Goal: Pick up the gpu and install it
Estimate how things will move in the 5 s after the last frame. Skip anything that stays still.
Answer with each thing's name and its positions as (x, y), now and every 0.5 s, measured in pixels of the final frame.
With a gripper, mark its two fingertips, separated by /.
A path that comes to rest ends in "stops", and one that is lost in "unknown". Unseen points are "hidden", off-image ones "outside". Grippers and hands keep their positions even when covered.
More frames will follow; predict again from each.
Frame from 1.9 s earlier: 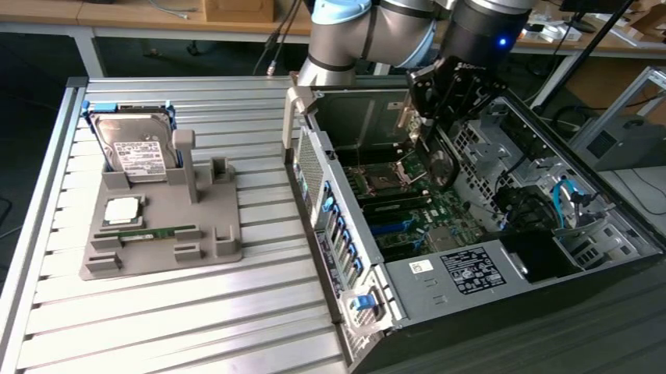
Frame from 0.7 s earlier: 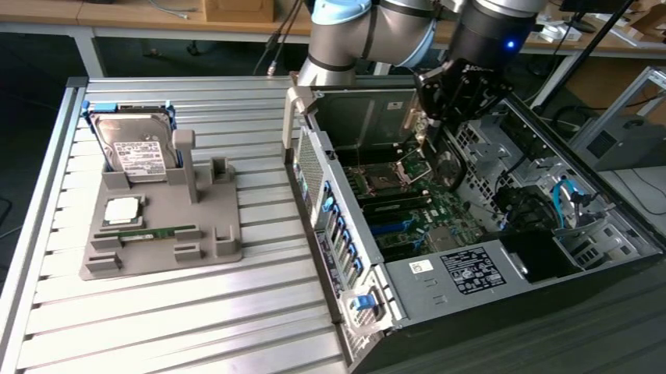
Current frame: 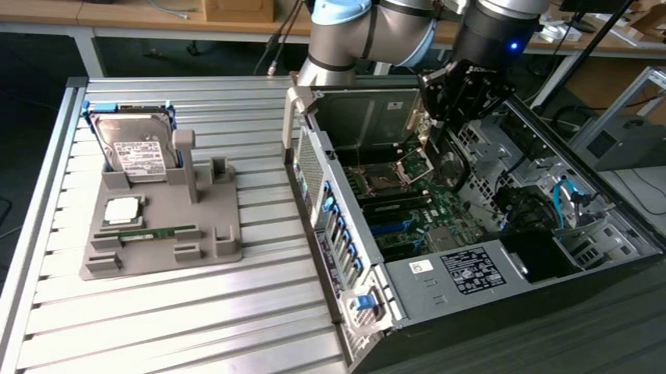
graphics card with black fan: (440, 148) (442, 148) (444, 149) (446, 149) (448, 149) (450, 150) (452, 150) (454, 150) stops
gripper: (448, 138)/(437, 138) (450, 138)/(440, 139) (452, 139)/(442, 139) (454, 139)/(443, 140) (456, 140)/(445, 140) (457, 141)/(447, 141) (460, 141)/(449, 142) (462, 142)/(451, 143) (465, 143)/(455, 144) stops

